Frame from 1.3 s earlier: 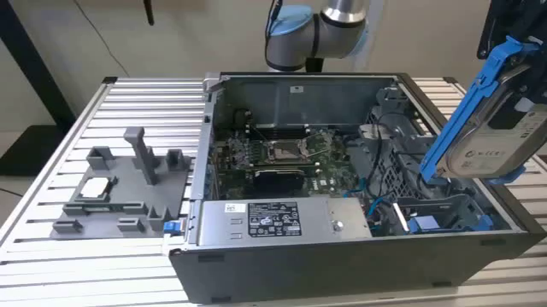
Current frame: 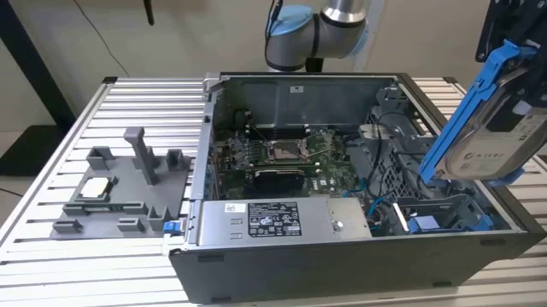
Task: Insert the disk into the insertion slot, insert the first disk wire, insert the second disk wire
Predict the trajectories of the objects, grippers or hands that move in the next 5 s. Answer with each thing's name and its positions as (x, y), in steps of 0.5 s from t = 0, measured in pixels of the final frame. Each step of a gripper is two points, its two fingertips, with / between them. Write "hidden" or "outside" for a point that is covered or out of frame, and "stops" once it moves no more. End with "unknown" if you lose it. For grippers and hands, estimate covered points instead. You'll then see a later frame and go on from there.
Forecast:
hard disk in blue caddy: (488, 120) (487, 123) (485, 127) (484, 130) (481, 135) (478, 139) (476, 143) (474, 146) (472, 150) (470, 153) (468, 157)
gripper: (482, 113)/(496, 127) (480, 116)/(495, 129) (478, 118)/(493, 132) (476, 122)/(490, 136) (473, 127)/(486, 141) (470, 131)/(484, 145) (468, 134)/(482, 148) (466, 137)/(479, 151) (464, 140)/(477, 154) (462, 144)/(475, 158) (460, 147)/(472, 161)

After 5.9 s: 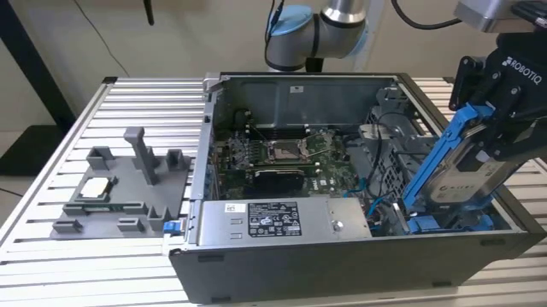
hard disk in blue caddy: (463, 165) (462, 167) (461, 169) (459, 171) (458, 173) (456, 176) (454, 179) (452, 182) (451, 184) (450, 186) (432, 219)
gripper: (455, 153)/(466, 167) (453, 156)/(464, 170) (451, 158)/(462, 173) (450, 160)/(461, 174) (449, 161)/(460, 175) (447, 162)/(457, 176) (444, 167)/(454, 181) (441, 171)/(451, 186) (439, 175)/(448, 189) stops

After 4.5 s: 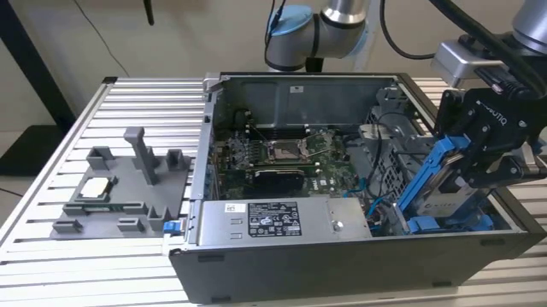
hard disk in blue caddy: (450, 186) (432, 219) (425, 232) stops
gripper: (439, 175)/(448, 189) (438, 172)/(450, 191) (440, 165)/(455, 187) (439, 162)/(454, 184) (436, 157)/(450, 178) (433, 152)/(448, 173) (435, 150)/(449, 171) (434, 150)/(448, 170) (433, 149)/(446, 169) (432, 149)/(445, 169) (434, 153)/(442, 165)

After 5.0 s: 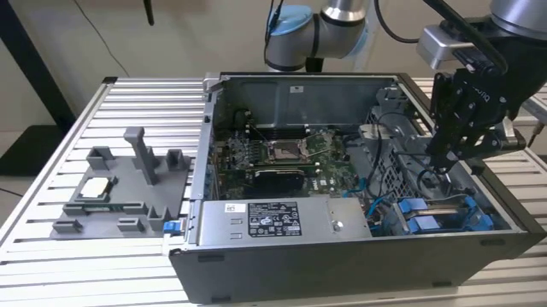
gripper: (434, 153)/(442, 165) (436, 156)/(440, 162) (436, 157)/(440, 162) (437, 159)/(441, 164) (438, 161)/(442, 166) (439, 164)/(442, 169) (440, 167)/(444, 172) (441, 168)/(445, 174) (442, 170)/(446, 175) (444, 172)/(448, 177) (447, 174)/(451, 179)

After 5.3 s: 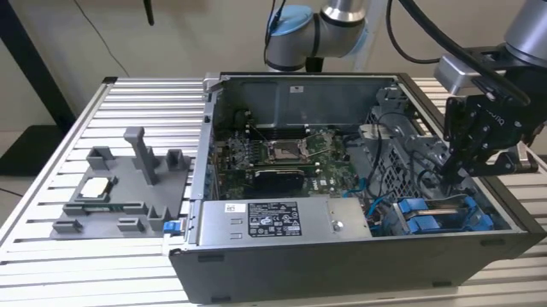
gripper: (449, 175)/(452, 180) (450, 178)/(453, 183) (451, 180)/(455, 186) (454, 183)/(457, 188) (453, 186)/(456, 191) (453, 187)/(457, 192) (452, 189)/(456, 194) stops

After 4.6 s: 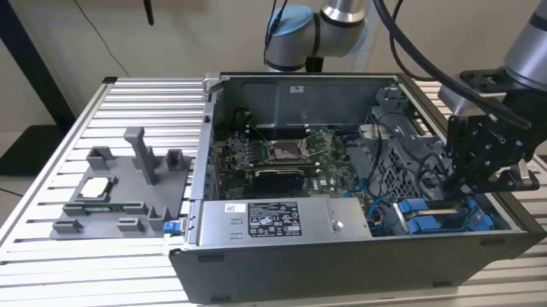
gripper: (452, 191)/(456, 196) (452, 192)/(456, 197) (452, 192)/(456, 197) (452, 192)/(456, 198) (452, 193)/(456, 198) (452, 193)/(455, 198) (450, 194)/(454, 199) (449, 195)/(453, 200) (450, 189)/(457, 199) (454, 183)/(461, 193) (459, 177)/(466, 187)

